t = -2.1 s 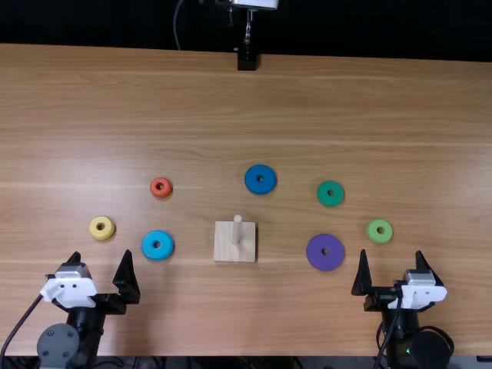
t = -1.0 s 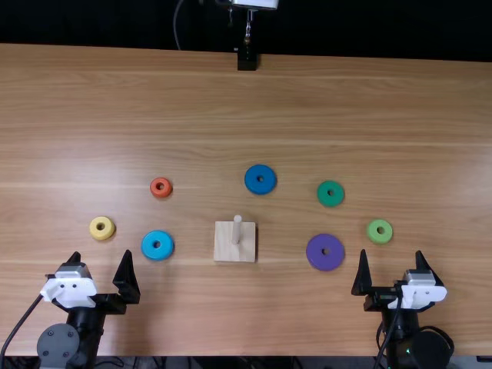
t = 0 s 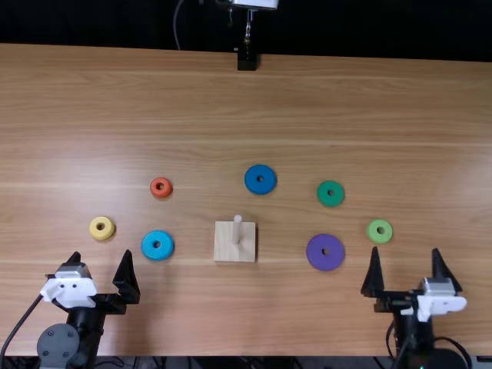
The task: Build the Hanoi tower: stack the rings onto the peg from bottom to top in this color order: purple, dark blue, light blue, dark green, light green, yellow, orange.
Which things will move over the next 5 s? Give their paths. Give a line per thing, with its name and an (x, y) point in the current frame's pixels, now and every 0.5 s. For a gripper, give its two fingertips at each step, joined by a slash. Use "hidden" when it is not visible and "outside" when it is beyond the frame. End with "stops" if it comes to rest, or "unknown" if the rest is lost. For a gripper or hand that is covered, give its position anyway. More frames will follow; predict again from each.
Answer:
purple ring: (325, 252) (325, 252) (325, 252) (325, 252) (325, 252) (325, 252) (325, 252) (325, 252) (325, 252) (325, 252) (322, 232)
robot's right gripper: (377, 247)/(434, 247) (367, 224)/(427, 217) (320, 224)/(369, 213) (293, 245)/(336, 238) (301, 247)/(345, 240) (302, 250)/(346, 243) (301, 252)/(344, 246) (300, 250)/(342, 244) (299, 250)/(342, 244) (301, 252)/(339, 246) (300, 234)/(335, 228)

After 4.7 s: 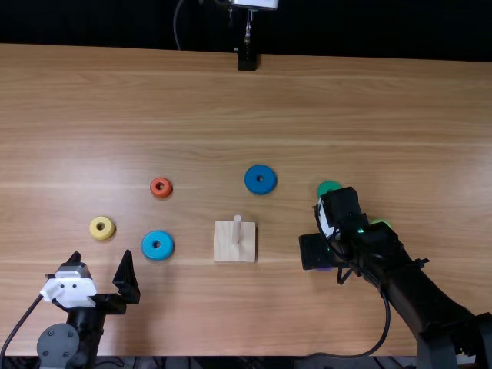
purple ring: (325, 252) (321, 224) hidden hidden hidden (243, 205) (237, 209) (236, 211) stops
robot's right gripper: (302, 251)/(338, 246) (298, 219)/(334, 212) (291, 211)/(330, 199) (257, 207)/(295, 185) (234, 216)/(270, 188) (220, 220)/(255, 191) (217, 222)/(252, 193) (216, 222)/(251, 194) (213, 225)/(247, 196) stops

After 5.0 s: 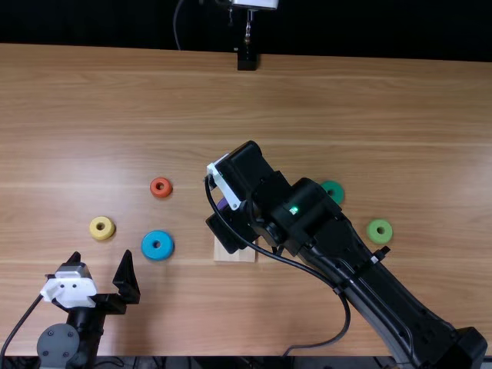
purple ring: (235, 214) (235, 216) (235, 232) (235, 239) stops
robot's right gripper: (215, 227)/(249, 199) (215, 227)/(249, 199) (214, 229)/(252, 196) (207, 213)/(249, 182) (229, 172)/(276, 158) (233, 166)/(277, 157) (234, 175)/(275, 167) (237, 178)/(279, 169) (235, 174)/(275, 165) (236, 177)/(276, 168) (238, 181)/(278, 172)

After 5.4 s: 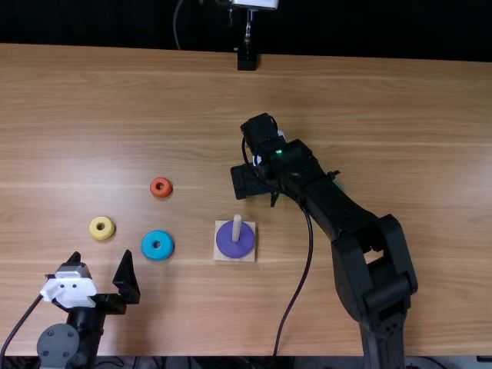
dark blue ring: (261, 179) hidden (268, 181) hidden hidden (240, 207) (240, 207) (236, 211) (236, 212) stops
robot's right gripper: (238, 183)/(278, 174) (243, 182)/(273, 175) (249, 188)/(280, 181) (258, 178)/(292, 170) (241, 205)/(277, 191) (221, 219)/(256, 200) (221, 219)/(255, 200) (216, 223)/(251, 204) (218, 226)/(252, 206) stops

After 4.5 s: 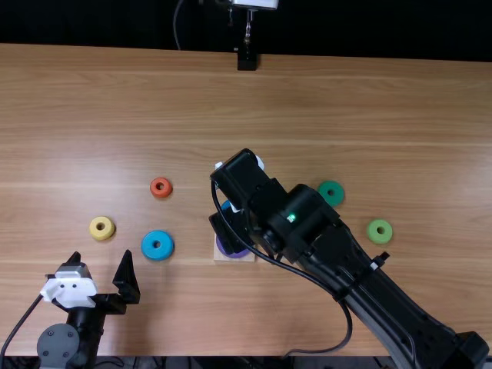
dark blue ring: (237, 215) (237, 215) (235, 216) (235, 217) (234, 235) stops
robot's right gripper: (218, 228)/(252, 208) (218, 227)/(252, 208) (218, 228)/(251, 208) (216, 229)/(250, 210) (212, 231)/(254, 207) (211, 191)/(258, 172) (323, 156)/(378, 153) (375, 204)/(432, 205) (365, 248)/(417, 250) (361, 253)/(413, 255) (365, 253)/(417, 256)

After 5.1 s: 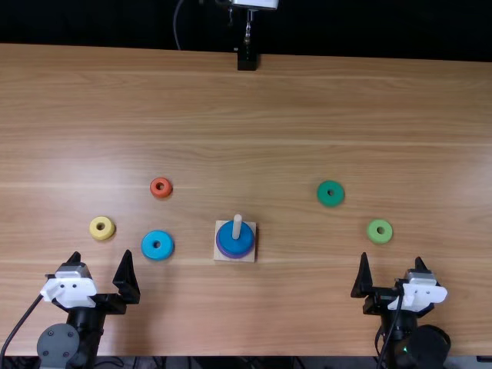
robot's left gripper: (81, 252)/(129, 251) (81, 252)/(129, 251) (81, 252)/(129, 251) (77, 253)/(125, 250) (57, 249)/(114, 249) (58, 209)/(120, 216) (99, 203)/(152, 219) (120, 217)/(167, 231) (129, 231)/(173, 245) (131, 240)/(174, 253) (134, 241)/(176, 255)

